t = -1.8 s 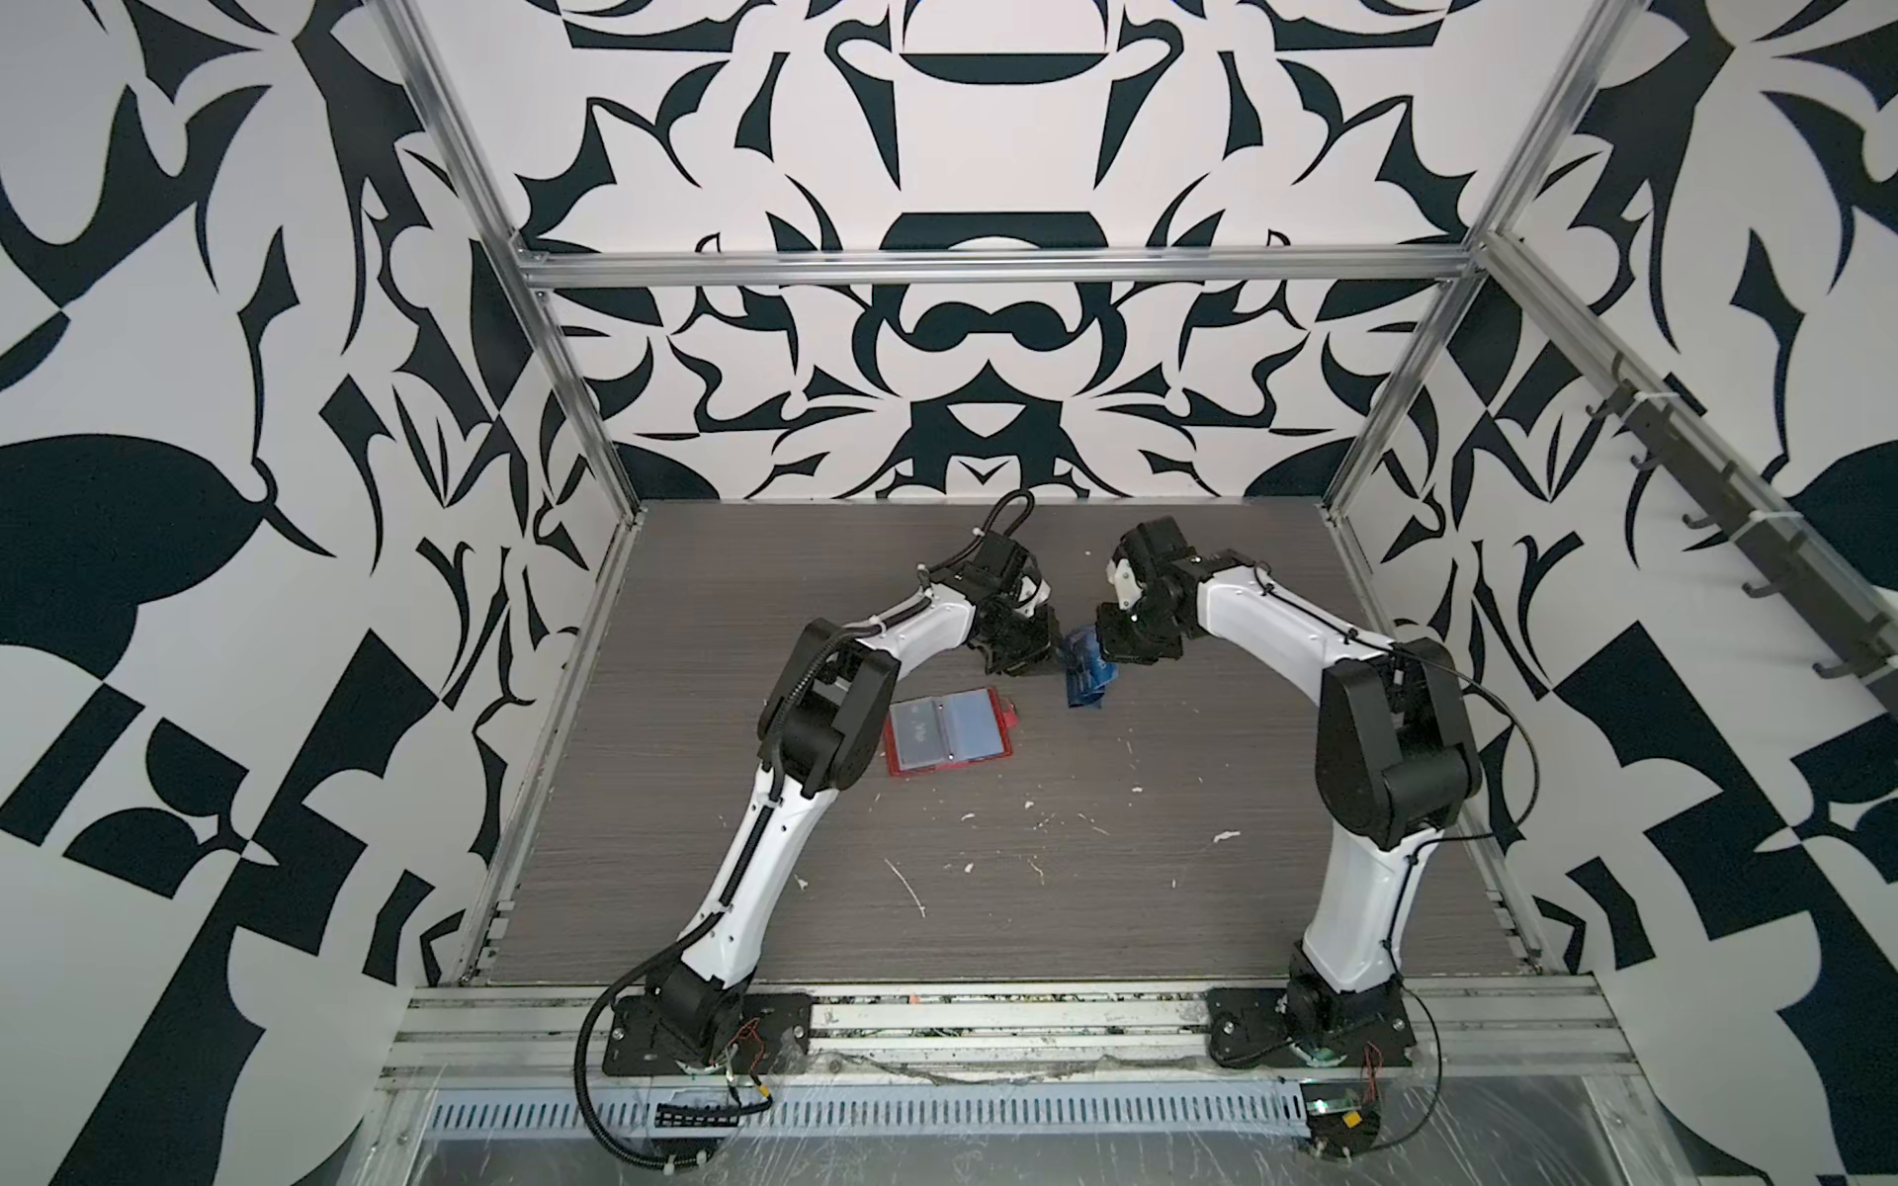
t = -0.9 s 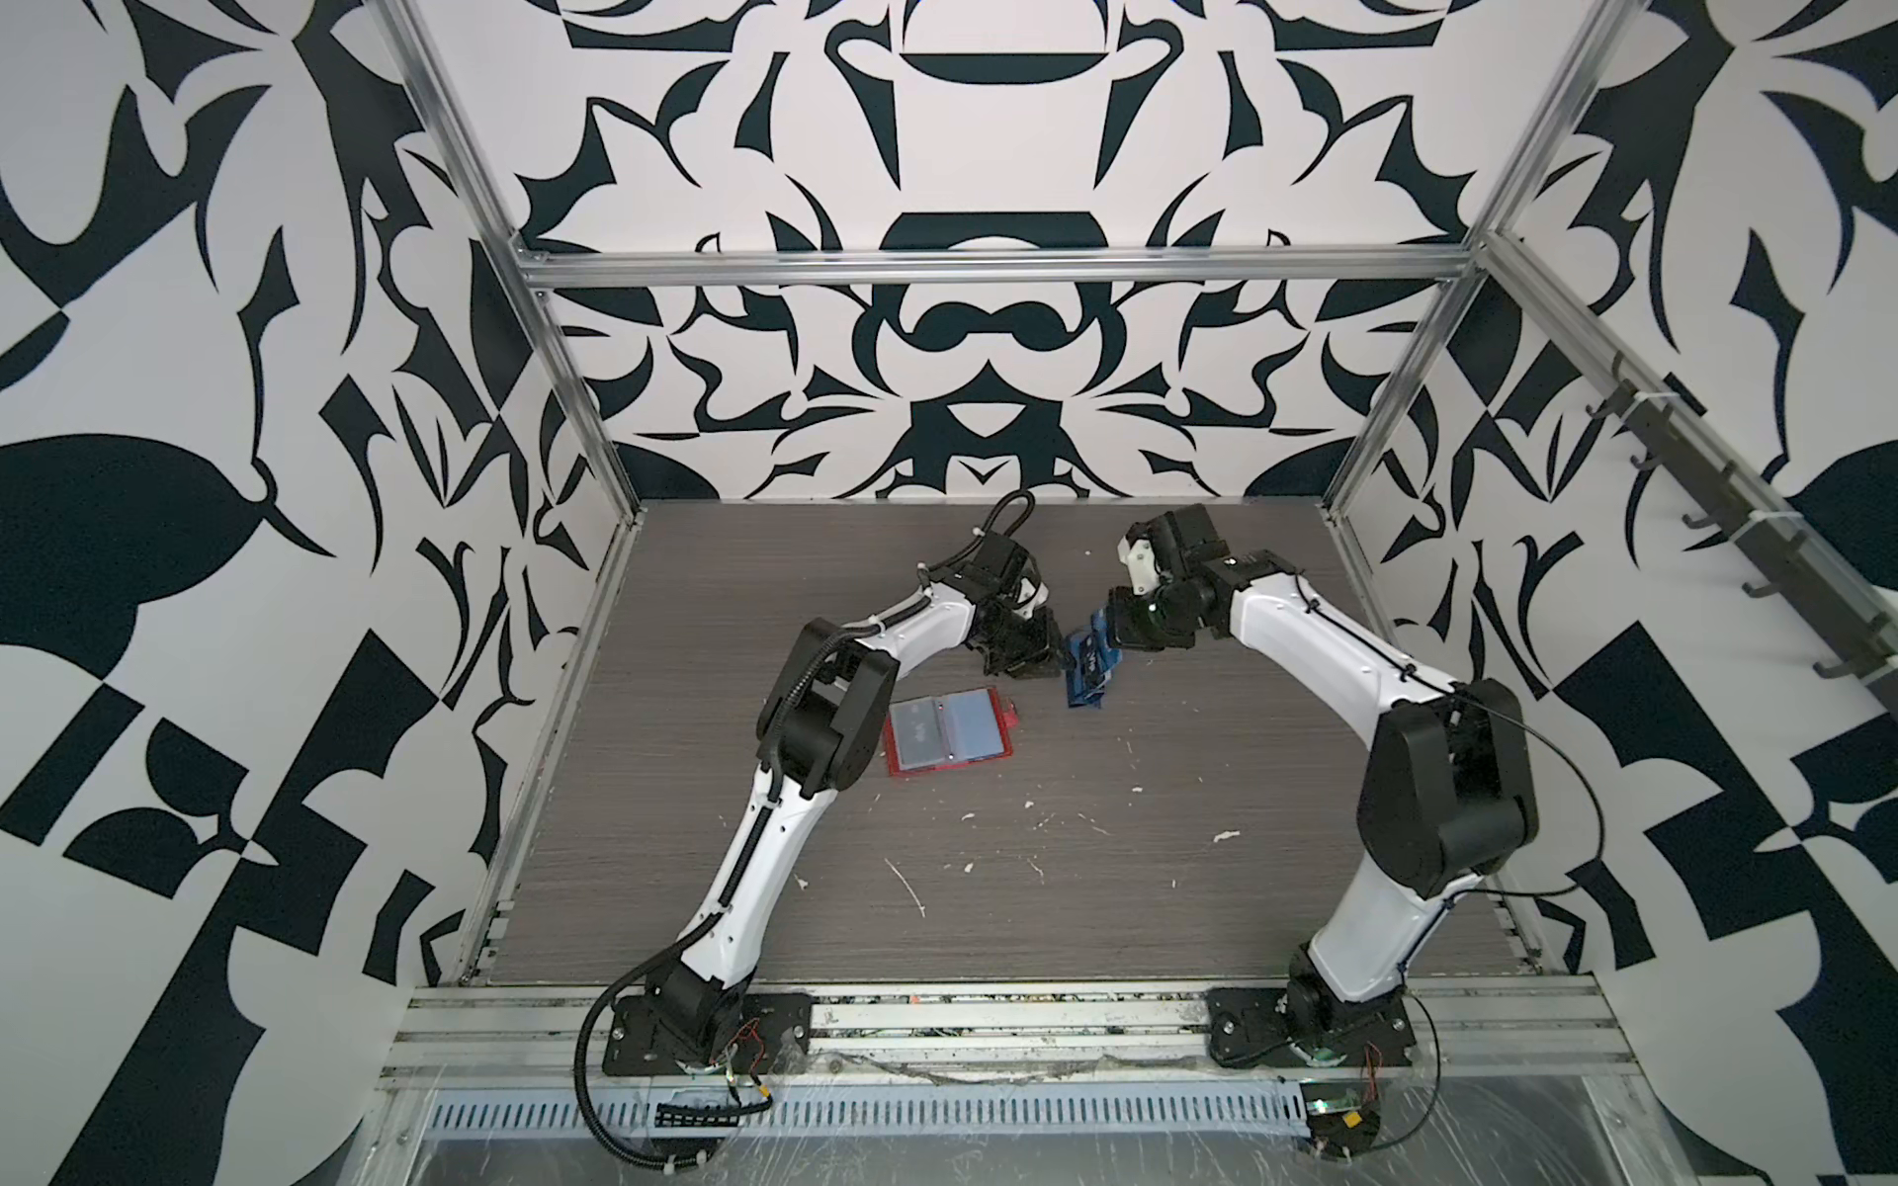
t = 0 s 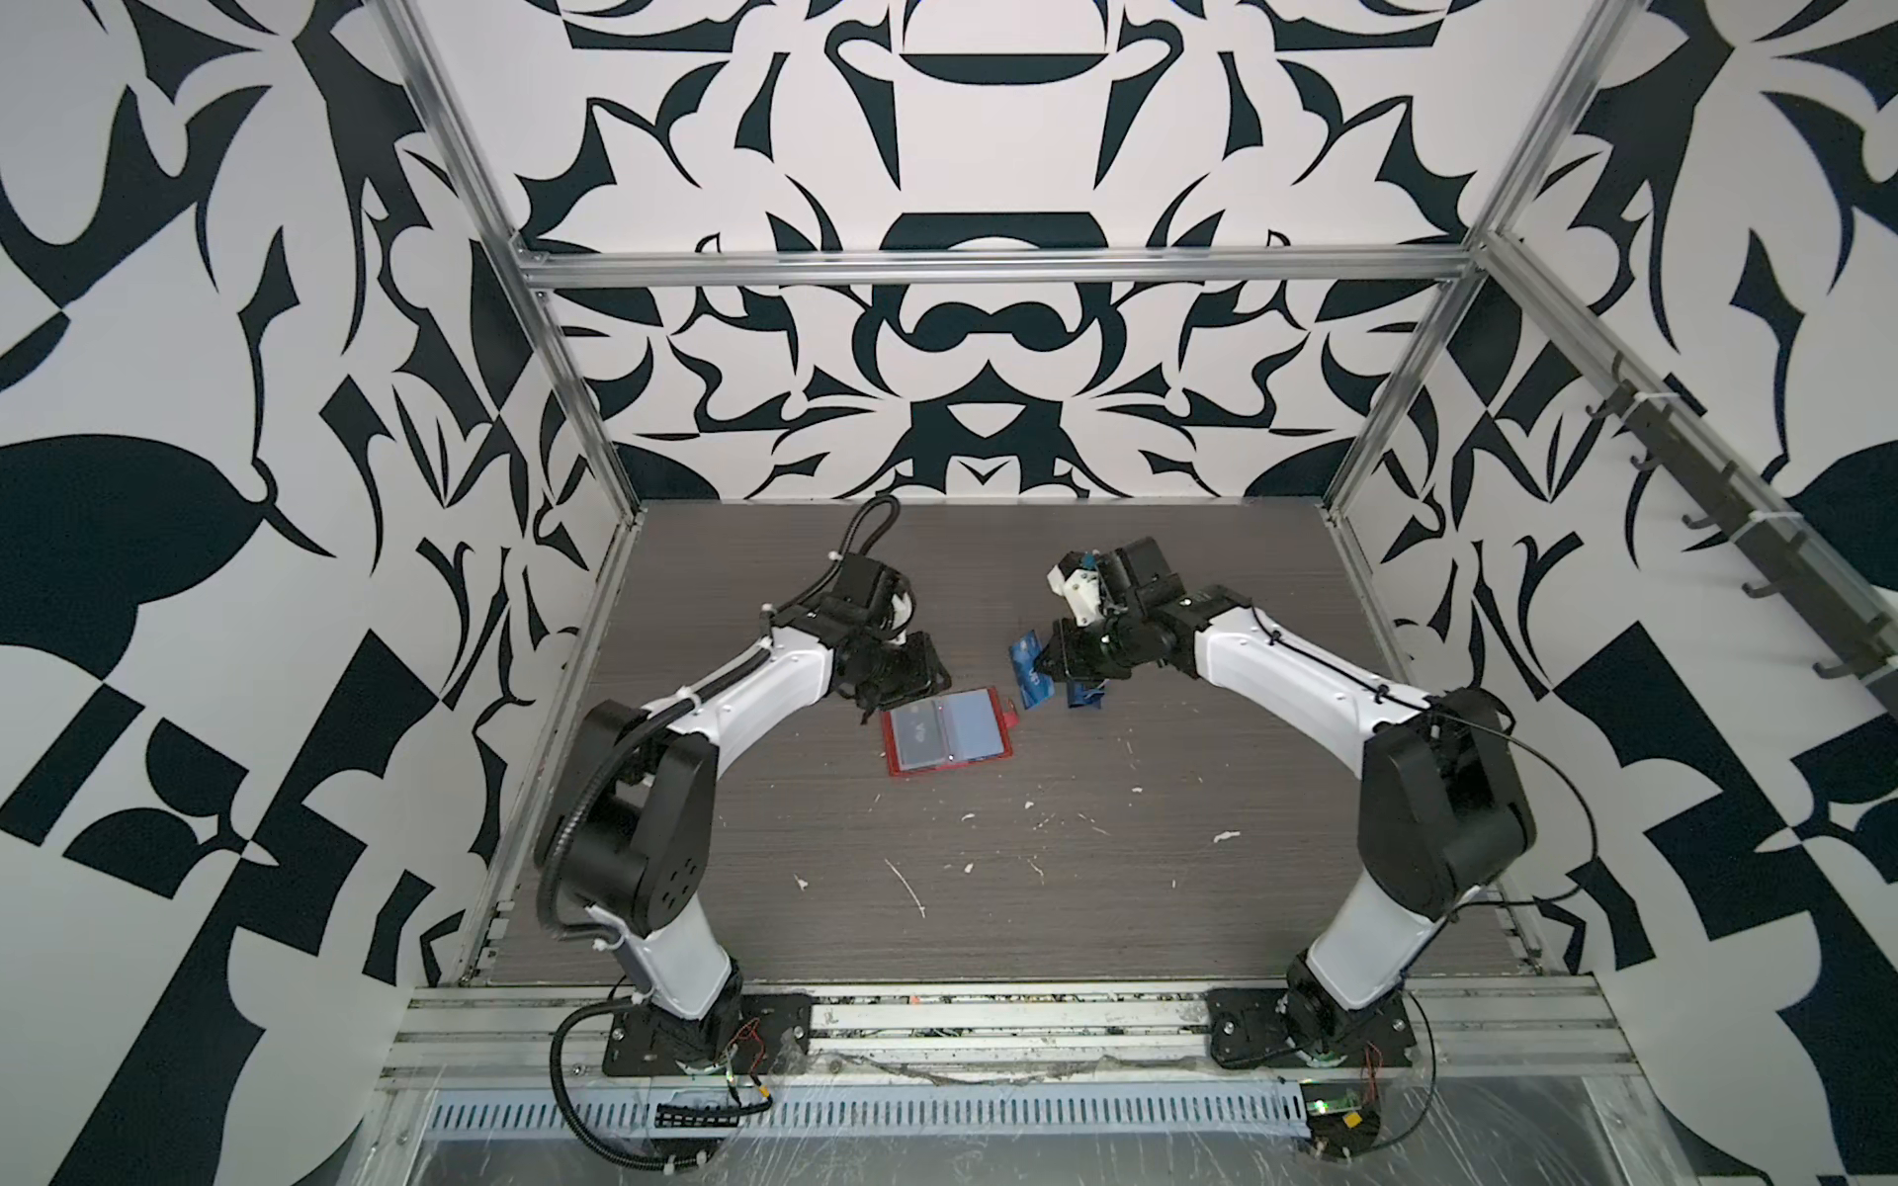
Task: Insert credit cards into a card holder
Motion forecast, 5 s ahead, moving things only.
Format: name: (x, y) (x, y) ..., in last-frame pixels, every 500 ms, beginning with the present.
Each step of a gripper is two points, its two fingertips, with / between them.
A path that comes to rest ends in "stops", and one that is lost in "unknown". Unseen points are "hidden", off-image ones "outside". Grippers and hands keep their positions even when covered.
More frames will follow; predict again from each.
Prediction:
blue credit card: (1029, 670) (991, 700) (972, 716) (965, 722) (958, 720) (951, 718) (946, 719) stops
robot's left gripper: (928, 691)/(950, 683) (863, 732)/(883, 720) (876, 737)/(891, 727) (883, 731)/(891, 725) stops
robot's right gripper: (1039, 665)/(1039, 665) (992, 701)/(992, 701) (974, 715)/(974, 715) (968, 723)/(968, 723) (963, 719)/(963, 719) (956, 717)/(956, 717) (952, 719)/(952, 719) (952, 723)/(952, 723) (943, 726)/(944, 726) (933, 731)/(954, 733) (937, 735)/(972, 731)

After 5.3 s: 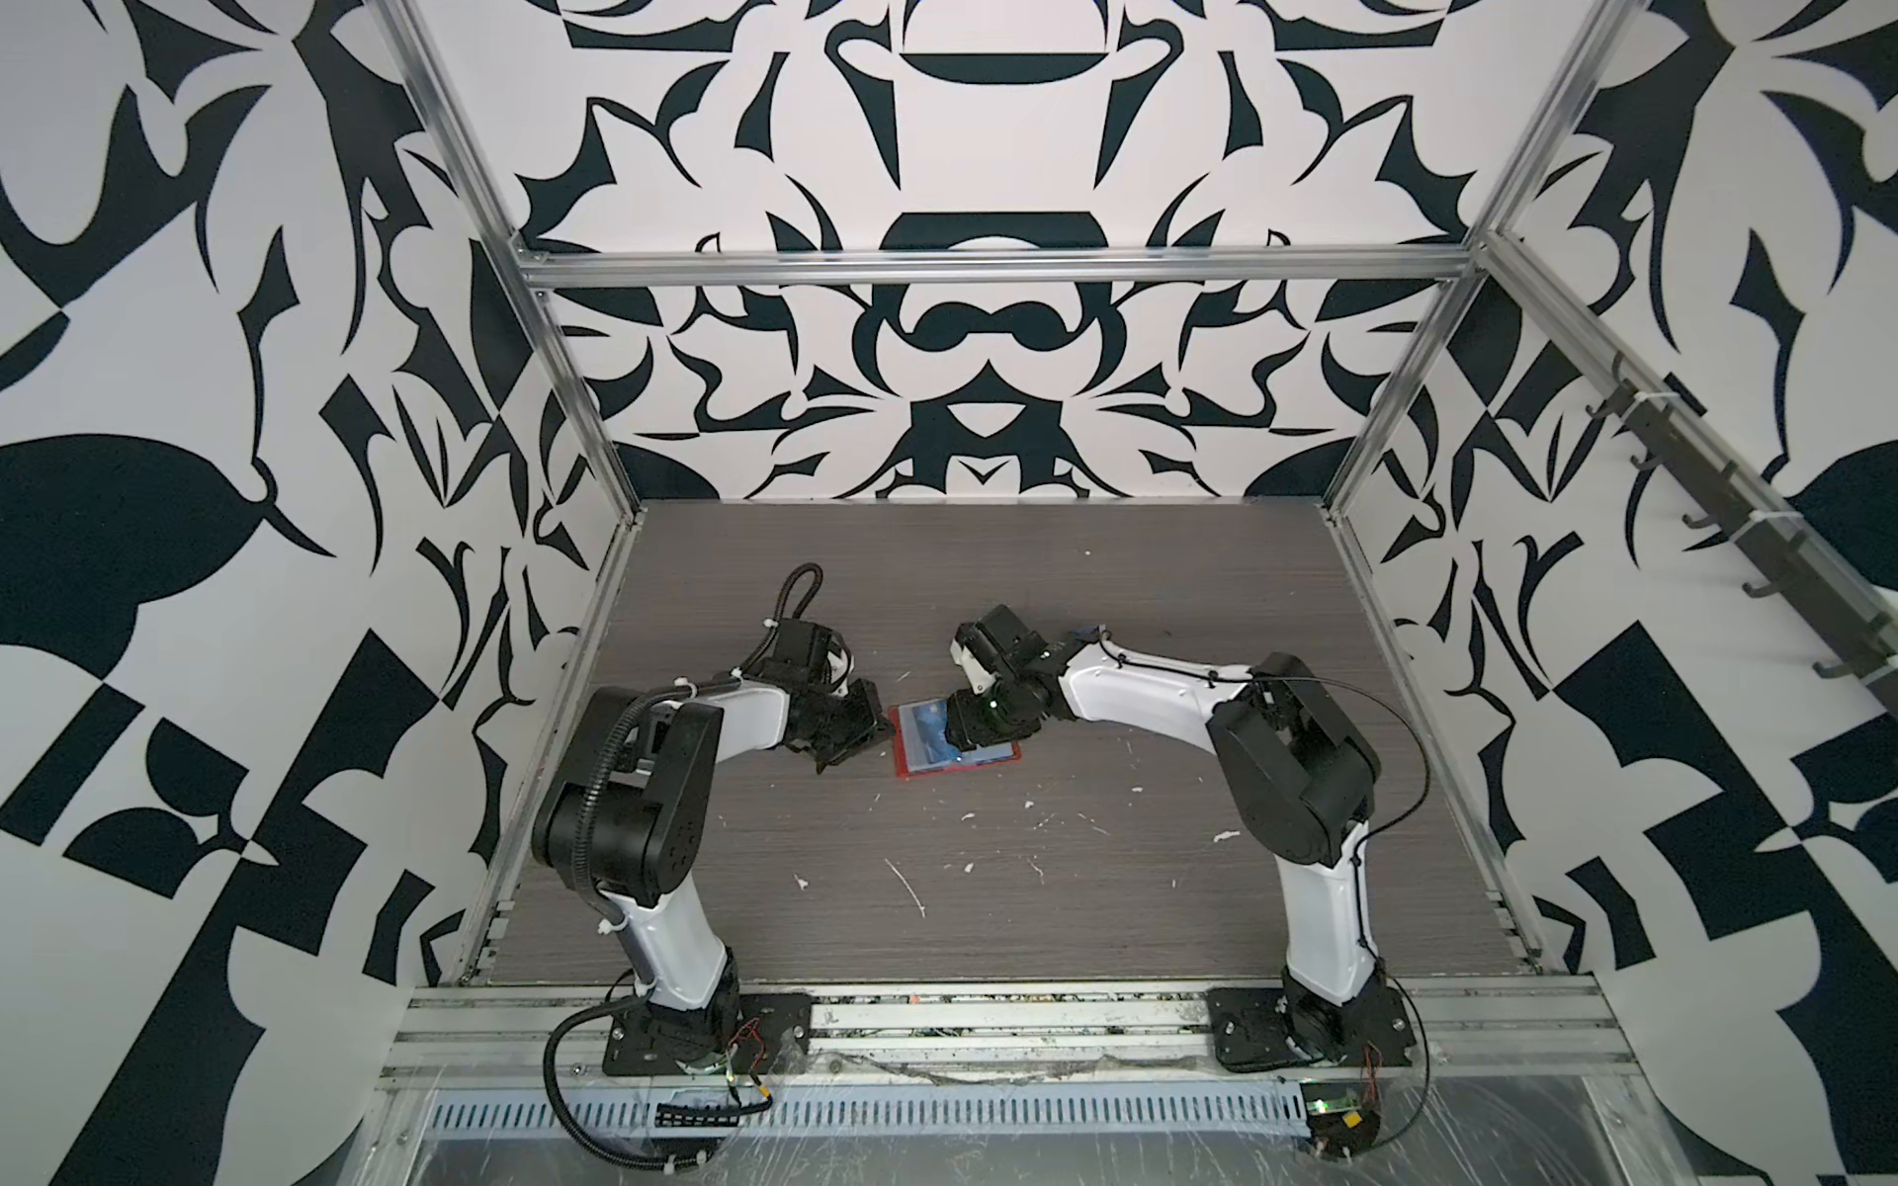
robot's left gripper: (891, 732)/(891, 731) (891, 732)/(891, 731) (891, 732)/(891, 731) (891, 732)/(892, 731) (891, 734)/(892, 733) (879, 725)/(897, 714) (941, 720)/(959, 712) (958, 727)/(974, 719) (964, 726)/(975, 721) stops
robot's right gripper: (949, 735)/(980, 729) (972, 713)/(976, 712) (967, 724)/(967, 724) (951, 735)/(951, 735) (946, 737)/(946, 737) (994, 724)/(994, 724) (1007, 737)/(1007, 737) stops

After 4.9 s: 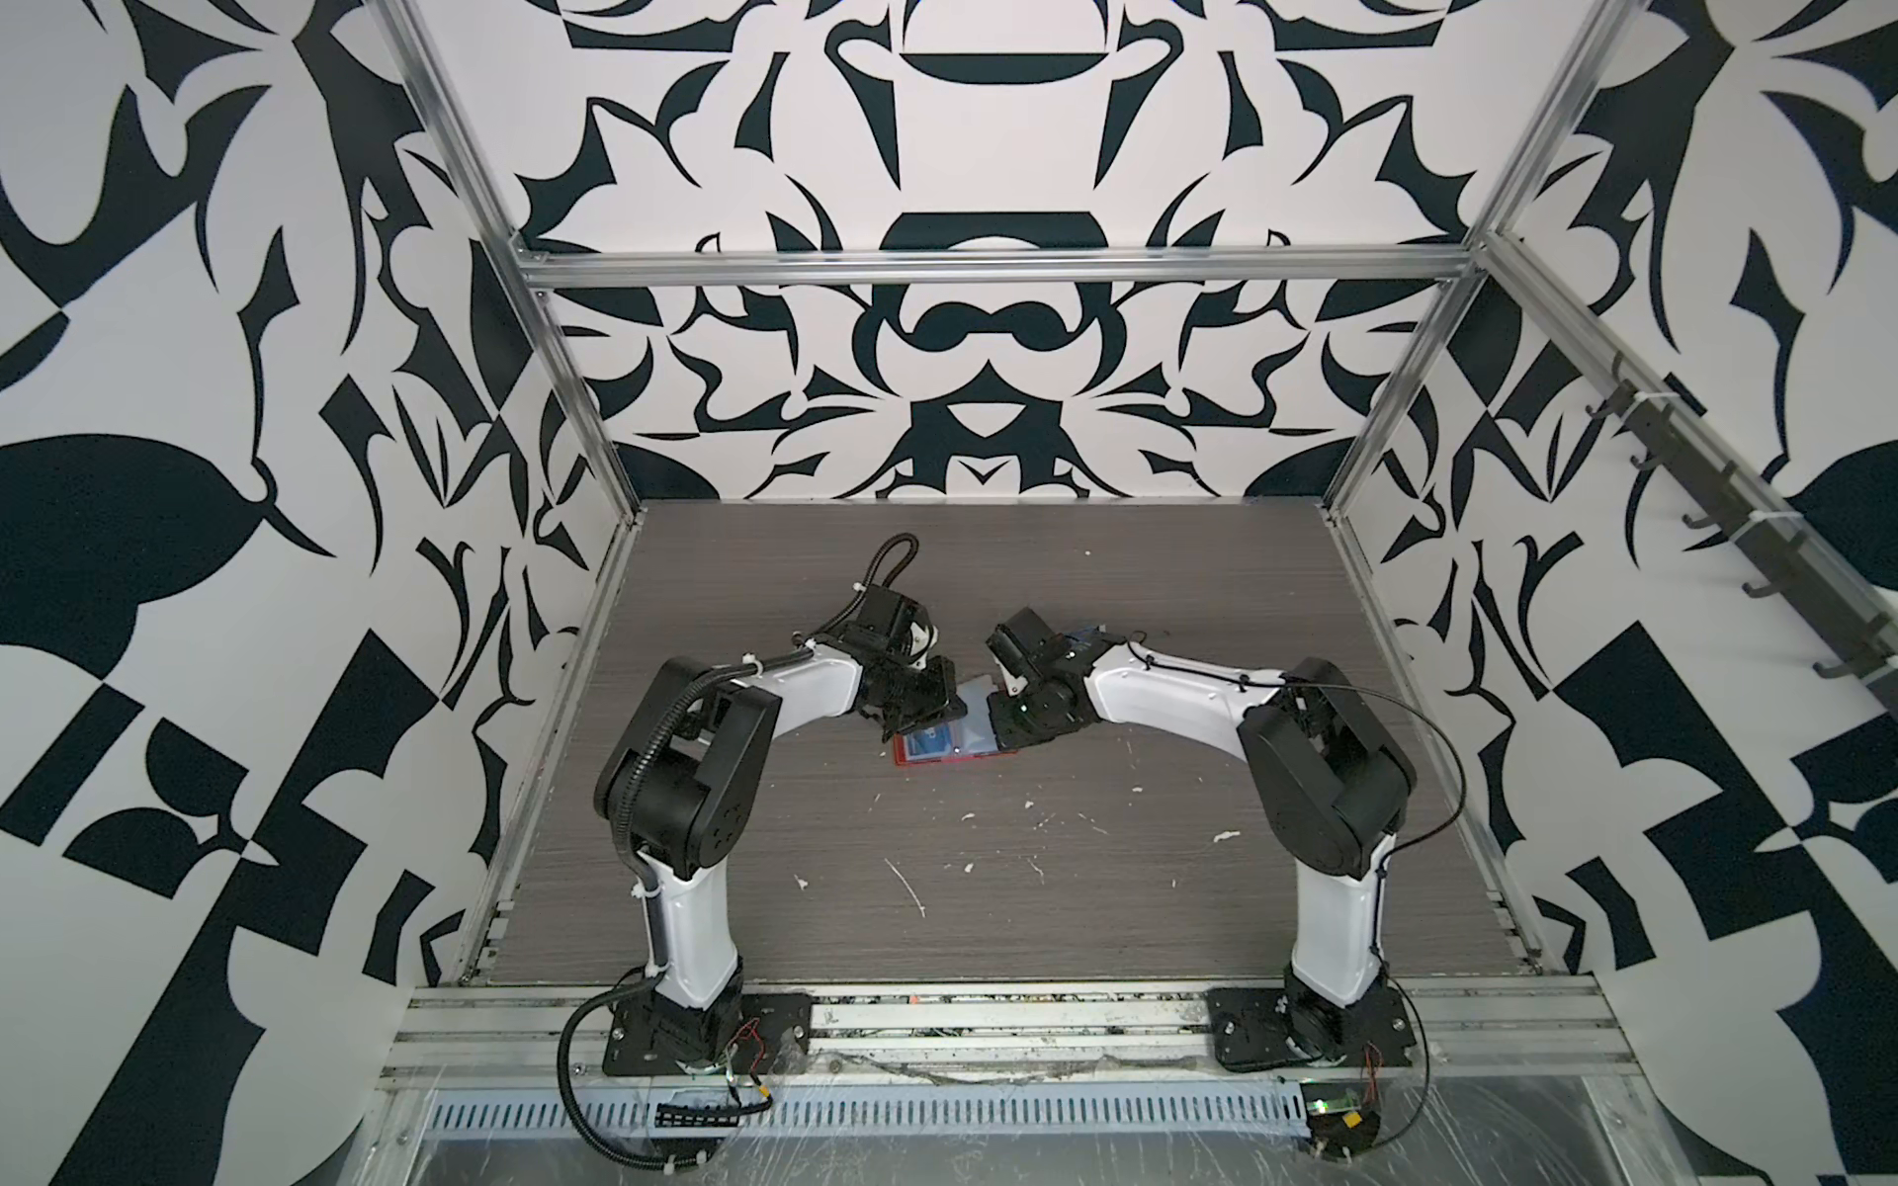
robot's left gripper: (965, 712)/(966, 712) (962, 719)/(962, 719) (940, 717)/(961, 709) (900, 698)/(922, 691) (910, 723)/(922, 719) (910, 732)/(924, 728) (967, 670)/(984, 665) (1038, 655)/(1055, 650) (1057, 662)/(1073, 656) stops
robot's right gripper: (1011, 730)/(1011, 730) (997, 730)/(997, 730) (971, 727)/(971, 727) (939, 737)/(949, 735) (935, 739)/(943, 738) (951, 716)/(960, 714) (1044, 665)/(1059, 663) (1101, 659)/(1124, 659) (1099, 662)/(1123, 663) (1089, 661)/(1112, 662) (1086, 660)/(1107, 662)

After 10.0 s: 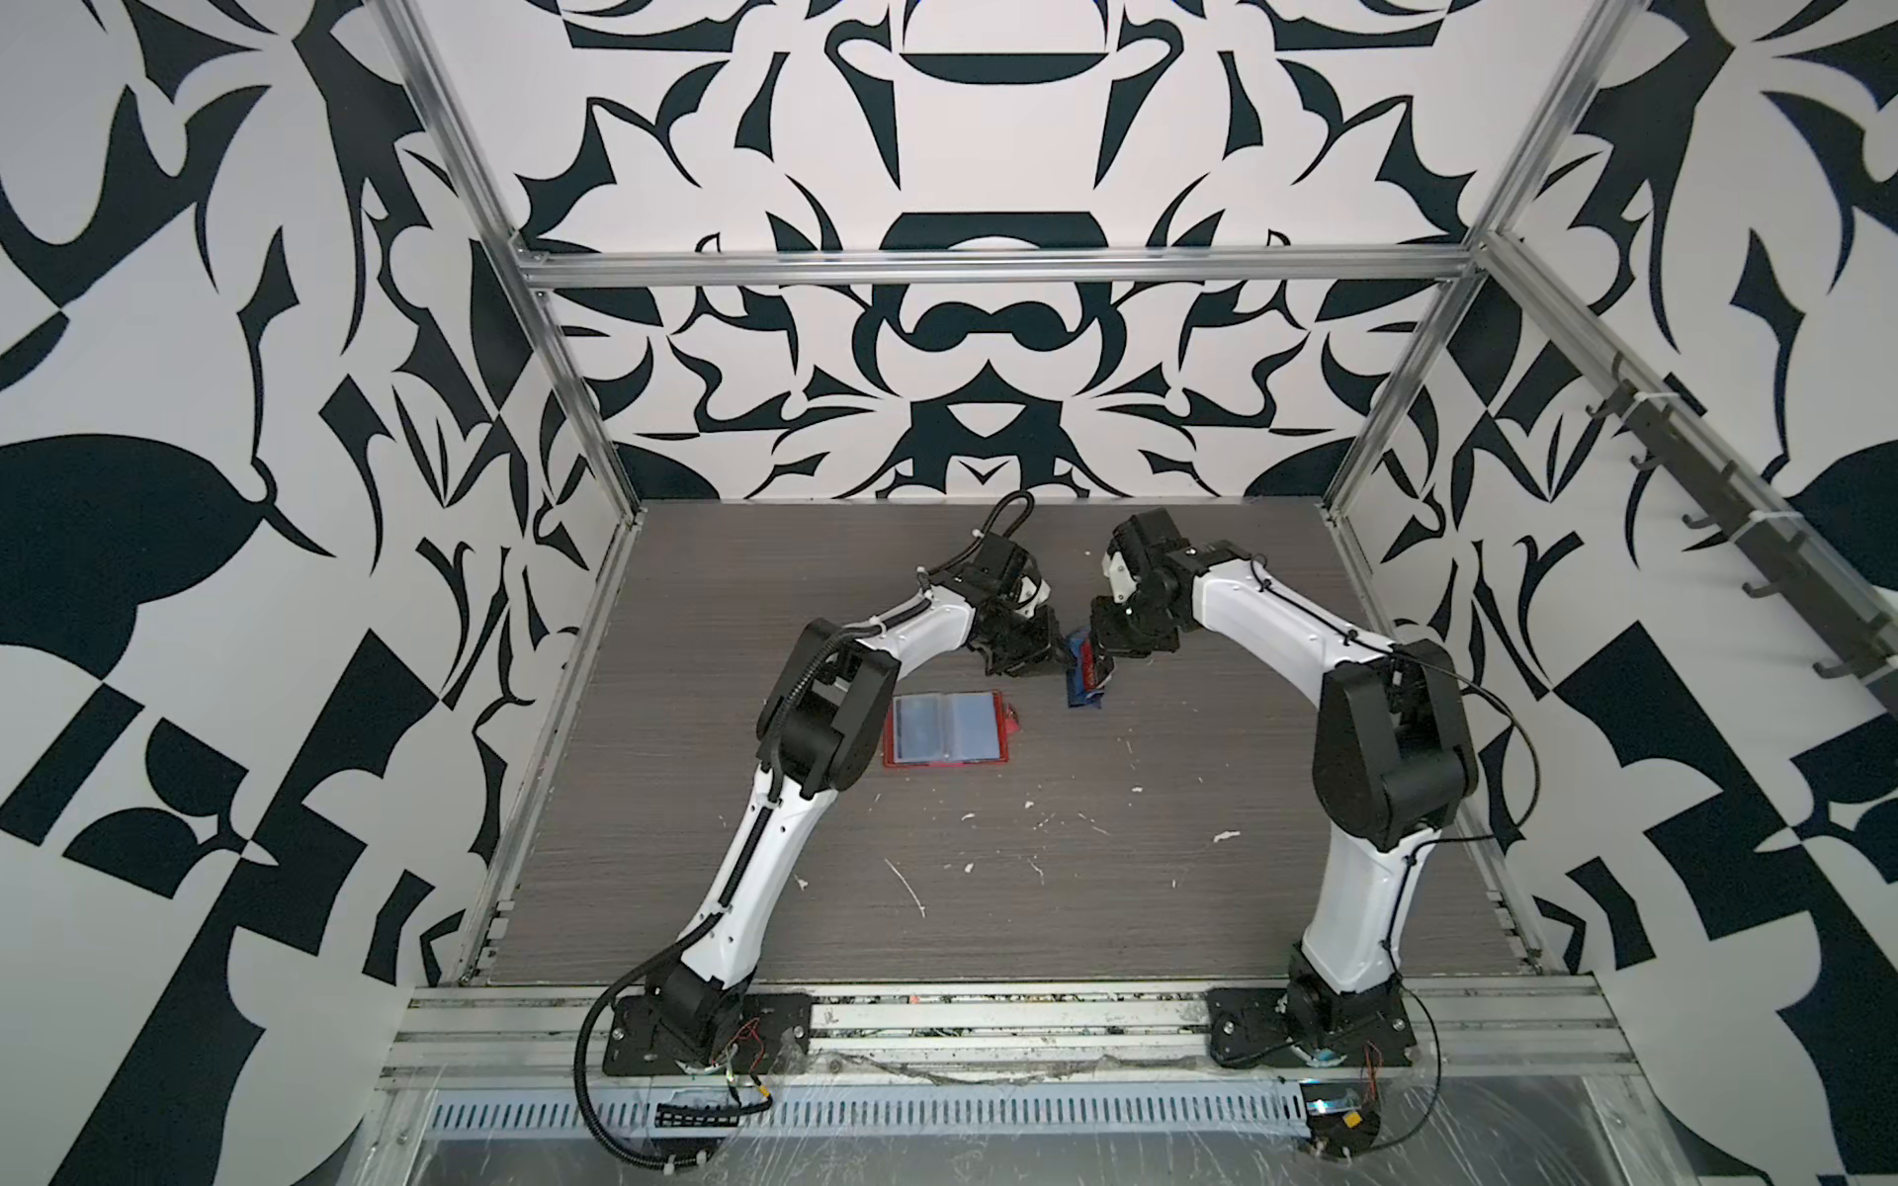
black credit card: (1100, 655) (1100, 650) (1076, 661) (1023, 693) (984, 715) (972, 721) stops
robot's left gripper: (1066, 670)/(1075, 666) (1057, 678)/(1073, 671) (1021, 660)/(1040, 655) (909, 718)/(929, 710) (873, 736)/(890, 728) (884, 732)/(895, 727) stops
robot's right gripper: (1107, 647)/(1107, 647) (1108, 644)/(1108, 644) (1084, 659)/(1084, 659) (1031, 689)/(1031, 689) (988, 713)/(988, 713) (976, 715)/(976, 715) (973, 719)/(973, 719) stops

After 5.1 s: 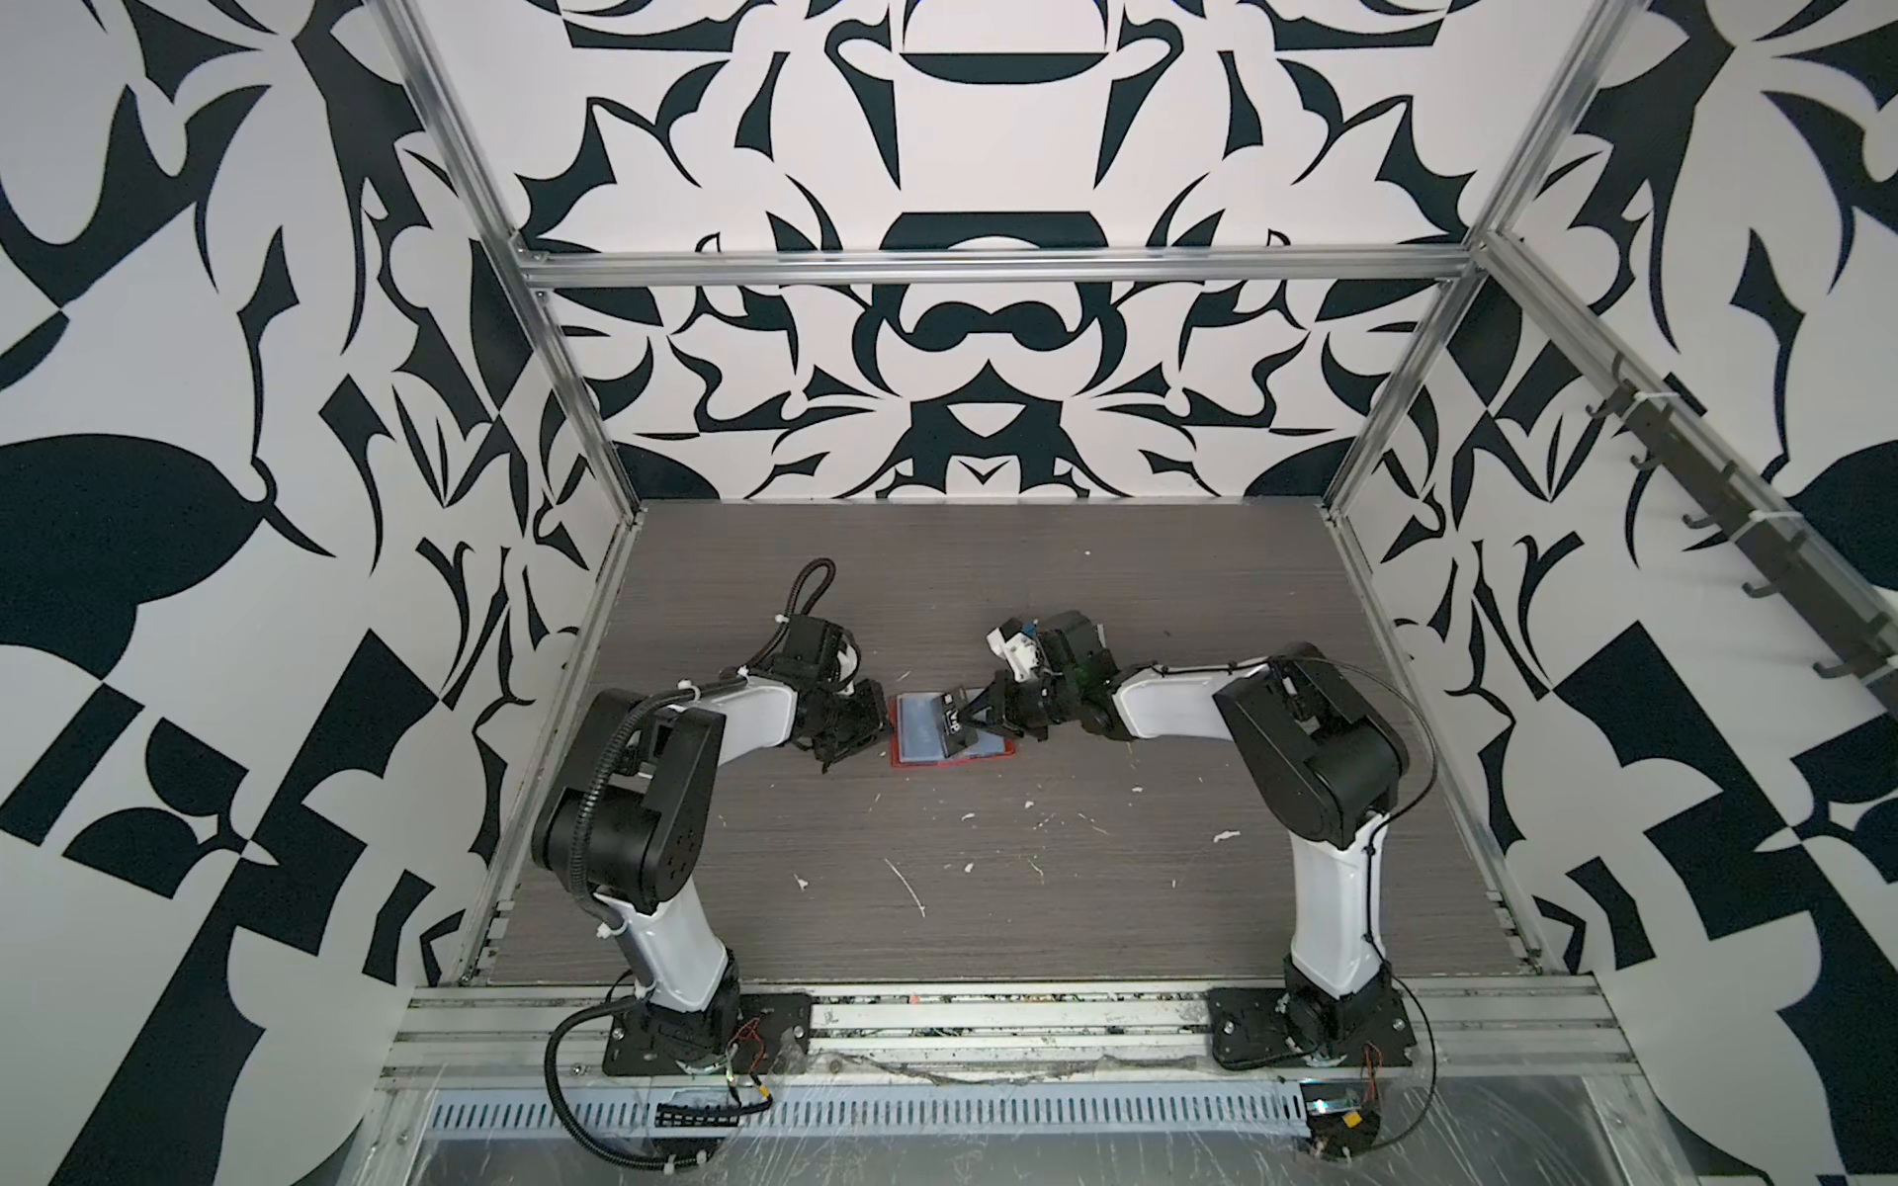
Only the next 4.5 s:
robot's right gripper: (959, 720)/(959, 720) (958, 717)/(958, 717) (956, 717)/(956, 717) (951, 720)/(965, 724) (950, 724)/(982, 724) (968, 727)/(998, 724) (984, 701)/(986, 701) (985, 715)/(985, 715) (968, 723)/(968, 723) (961, 727)/(961, 727)

